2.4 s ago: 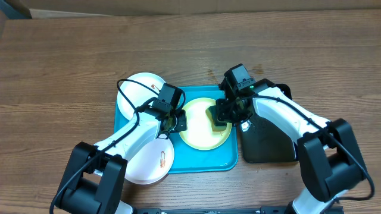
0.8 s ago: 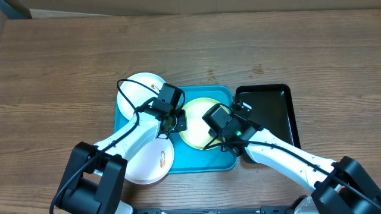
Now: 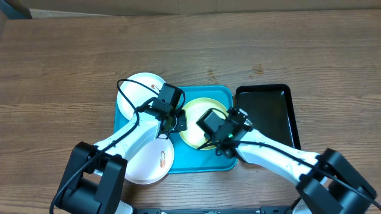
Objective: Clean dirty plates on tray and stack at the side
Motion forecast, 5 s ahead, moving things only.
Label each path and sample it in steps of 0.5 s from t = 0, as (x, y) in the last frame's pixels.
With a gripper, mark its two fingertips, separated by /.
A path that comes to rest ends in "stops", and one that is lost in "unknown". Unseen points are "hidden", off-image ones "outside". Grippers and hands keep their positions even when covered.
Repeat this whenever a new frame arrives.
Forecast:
yellow plate: (205, 124) (204, 124) (205, 124) (202, 115) (198, 107) (195, 99) (201, 105) (196, 114) stops
yellow-green sponge: (211, 131) hidden (209, 103) (227, 116) (246, 129) (264, 143) stops
robot's left gripper: (179, 124)/(179, 124) (178, 124)/(178, 124) (178, 124)/(178, 124) (173, 123)/(173, 123) (173, 106)/(173, 106) (176, 102)/(176, 102) (179, 100)/(180, 100) (166, 106)/(166, 106) (168, 109)/(168, 108) stops
robot's right gripper: (220, 134)/(220, 134) (204, 128)/(204, 128) (209, 104)/(209, 104) (269, 119)/(269, 119) (269, 135)/(269, 135) (256, 133)/(280, 142) (256, 122)/(285, 132) (253, 126)/(281, 135) (255, 137)/(276, 145) (256, 140)/(279, 149) (256, 131)/(282, 142)

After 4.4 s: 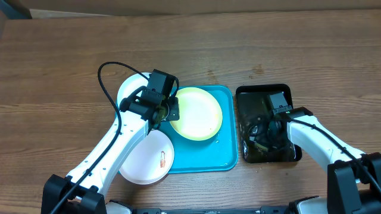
yellow plate: (196, 114) (196, 114) (195, 114) (192, 114) (201, 120) (204, 124) (204, 123) (204, 122) (206, 123) stops
yellow-green sponge: (262, 143) (264, 143) (264, 140) (268, 143) (270, 130) (268, 131) (268, 131) (267, 131) (261, 126) (237, 105) (216, 116)
robot's left gripper: (168, 109)/(168, 109) (168, 109)/(168, 109) (168, 108)/(168, 108) (169, 106)/(169, 106) (173, 115)/(173, 115) (174, 121)/(180, 121) (176, 117)/(184, 119) (177, 120)/(177, 120) (180, 125)/(185, 124) (183, 124)/(183, 124) (183, 124)/(183, 124)
robot's right gripper: (256, 138)/(278, 147) (255, 136)/(280, 147) (263, 127)/(275, 132) (274, 142)/(274, 142) (272, 126)/(273, 126) (269, 130)/(269, 130) (269, 129)/(269, 129) (268, 130)/(269, 130) (267, 129)/(268, 129) (232, 104)/(232, 104) (223, 121)/(224, 121)

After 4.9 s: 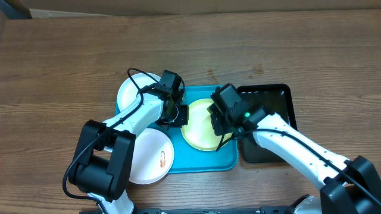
yellow plate: (207, 125) (207, 125) (207, 125) (206, 124) (206, 124) (204, 108) (194, 93) (187, 92) (142, 91) (77, 94) (70, 105)
yellow-green sponge: (215, 115) (217, 120) (220, 119) (224, 108) (227, 97) (270, 127) (270, 144) stops
robot's left gripper: (183, 124)/(183, 124) (183, 124)/(183, 124) (183, 123)/(183, 123) (183, 123)/(183, 123) (181, 122)/(181, 122) (175, 102)/(175, 102) (171, 98)/(171, 98) (171, 95)/(171, 95) (111, 89)/(111, 89) (49, 124)/(49, 124) (50, 129)/(56, 113)
robot's right gripper: (221, 121)/(221, 121) (225, 128)/(225, 128) (226, 128)/(226, 128) (210, 136)/(210, 136) (228, 103)/(228, 103) (273, 126)/(274, 126) (262, 135)/(284, 144) (259, 133)/(285, 144) stops

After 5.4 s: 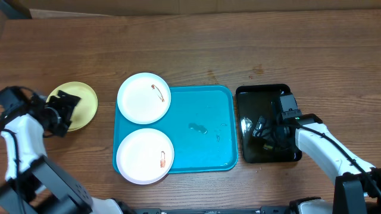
pinkish white plate: (145, 156) (145, 156) (145, 156) (145, 156) (150, 154) (172, 144) (197, 132) (201, 130) (202, 131) (200, 132) (198, 132)
robot's left gripper: (71, 120)/(80, 98) (111, 137)/(129, 127) (110, 148)/(131, 140) (111, 155)/(134, 146) (118, 161)/(137, 153) (146, 154)/(162, 149) (174, 145)/(189, 143) (163, 122)/(177, 121) (174, 124)/(182, 124) (173, 131)/(173, 131) (169, 134)/(174, 133)

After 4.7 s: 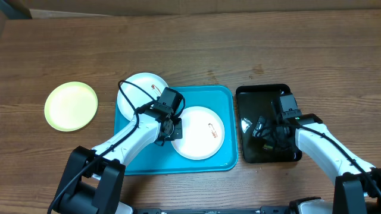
yellow-green sponge: (269, 144) (269, 144) (269, 145) (267, 148) (271, 148) (270, 137) (268, 136) (271, 135) (273, 134) stops
robot's right gripper: (259, 131)/(285, 142) (259, 131)/(285, 142) (259, 130)/(285, 142) (267, 143)/(280, 148) (271, 144)/(278, 147) (262, 123)/(278, 128) (270, 125)/(271, 125) (264, 116)/(274, 118) (263, 116)/(282, 120) (272, 128)/(272, 128) (277, 122)/(278, 122)

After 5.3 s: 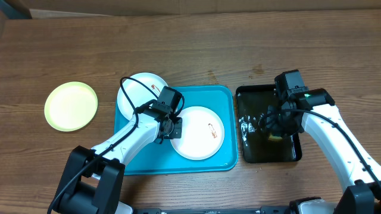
yellow-green sponge: (275, 133) (259, 119) (238, 111) (208, 121) hidden hidden hidden (197, 129) (198, 128) (201, 139) (211, 124)
robot's right gripper: (276, 125)/(276, 125) (274, 126)/(274, 126) (237, 106)/(237, 106) (212, 119)/(212, 119) (213, 122)/(215, 121) (210, 128)/(218, 123) (213, 130)/(213, 129) (194, 128)/(194, 128) (199, 131)/(199, 131) (202, 143)/(202, 143) (215, 129)/(215, 129)

